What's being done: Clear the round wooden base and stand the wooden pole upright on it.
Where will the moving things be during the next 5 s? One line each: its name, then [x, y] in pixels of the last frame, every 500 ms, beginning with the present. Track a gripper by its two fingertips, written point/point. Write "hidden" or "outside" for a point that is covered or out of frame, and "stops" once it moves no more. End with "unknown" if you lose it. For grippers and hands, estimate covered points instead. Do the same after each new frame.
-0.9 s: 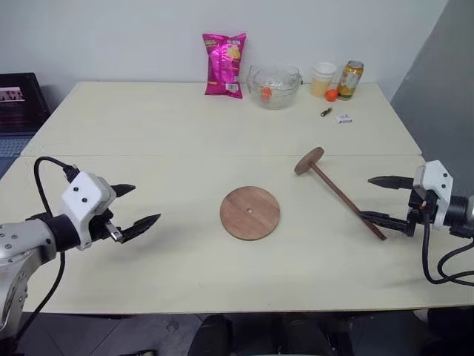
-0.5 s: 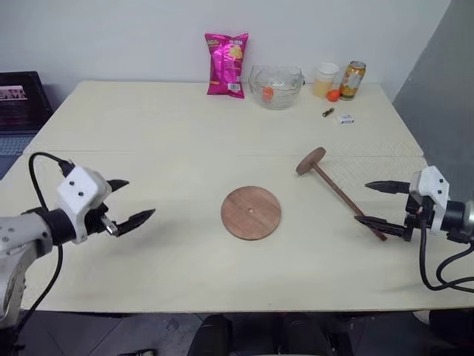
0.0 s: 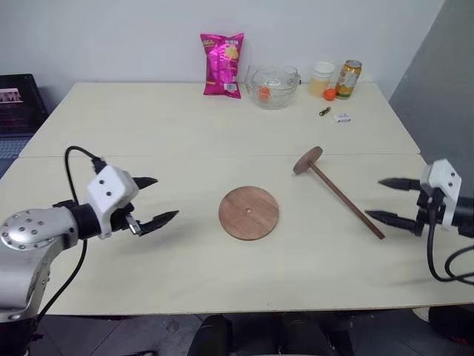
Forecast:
wooden pole with round cap: [335, 188] [335, 188] [335, 188] [335, 187] [335, 184] [306, 127] [270, 127] [256, 140] [250, 149] [247, 155] [245, 159]
left gripper: [158, 180]/[179, 211] [216, 188]/[228, 225] [230, 194]/[240, 232] [242, 198]/[251, 237] [243, 199]/[252, 237] [207, 198]/[222, 232] [194, 197]/[209, 230] [196, 200]/[210, 233] [199, 206]/[211, 239] stops
right gripper: [378, 182]/[364, 211] [350, 173]/[333, 197] [342, 179]/[330, 194] [338, 185]/[330, 194] [338, 185]/[331, 192] [305, 140]/[300, 145] [261, 143]/[256, 150] [247, 155]/[242, 162] [244, 162]/[239, 169] [241, 167]/[237, 174] [240, 172]/[236, 180]

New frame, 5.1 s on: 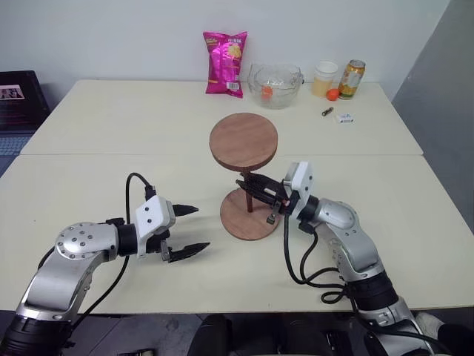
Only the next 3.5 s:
left gripper: [199, 209]/[210, 243] [199, 209]/[211, 243] [199, 211]/[210, 244] [200, 210]/[211, 243] [200, 208]/[212, 242] [198, 202]/[210, 234] [195, 194]/[208, 226] [190, 191]/[204, 222]
right gripper: [240, 174]/[236, 181] [242, 170]/[238, 177] [241, 172]/[236, 179] [241, 173]/[237, 179] [242, 174]/[238, 180] [255, 178]/[248, 192] [272, 182]/[261, 207] [287, 189]/[276, 219]

